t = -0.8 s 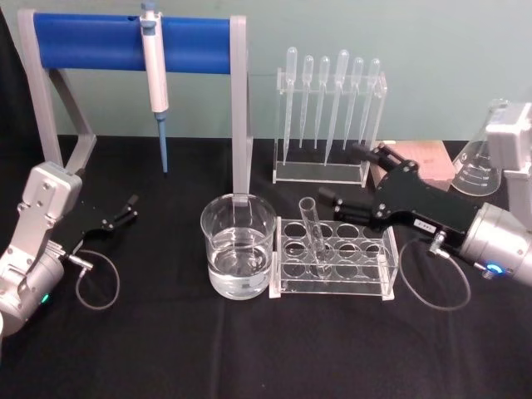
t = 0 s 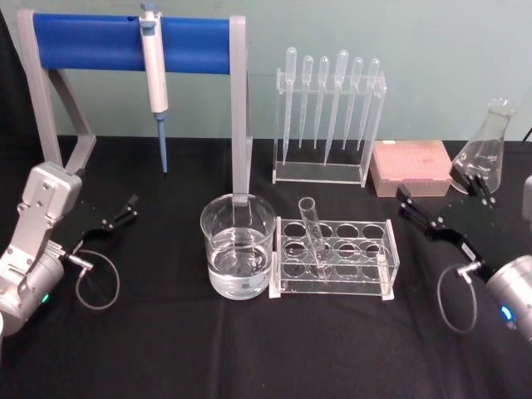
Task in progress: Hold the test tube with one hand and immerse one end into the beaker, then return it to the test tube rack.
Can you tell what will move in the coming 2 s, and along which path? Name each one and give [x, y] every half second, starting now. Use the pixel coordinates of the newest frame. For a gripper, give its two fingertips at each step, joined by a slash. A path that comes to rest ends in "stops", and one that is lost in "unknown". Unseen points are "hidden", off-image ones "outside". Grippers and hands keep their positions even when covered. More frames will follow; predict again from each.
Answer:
robot's right gripper: [400, 194]/[451, 173] [405, 218]/[458, 201] stops

